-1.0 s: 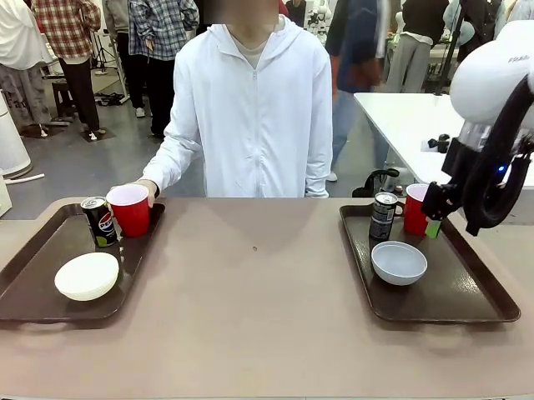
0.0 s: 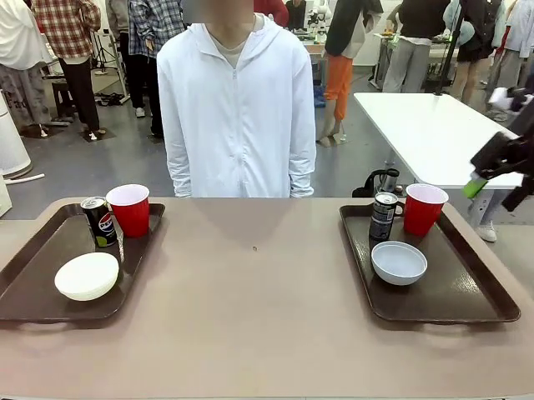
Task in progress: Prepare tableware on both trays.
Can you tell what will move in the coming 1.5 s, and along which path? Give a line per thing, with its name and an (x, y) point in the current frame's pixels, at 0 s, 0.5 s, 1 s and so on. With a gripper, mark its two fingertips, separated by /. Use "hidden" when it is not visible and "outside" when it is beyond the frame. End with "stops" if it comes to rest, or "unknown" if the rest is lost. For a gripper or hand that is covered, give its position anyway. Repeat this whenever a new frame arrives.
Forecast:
robot's right gripper: (494, 213)/(455, 204) outside outside outside

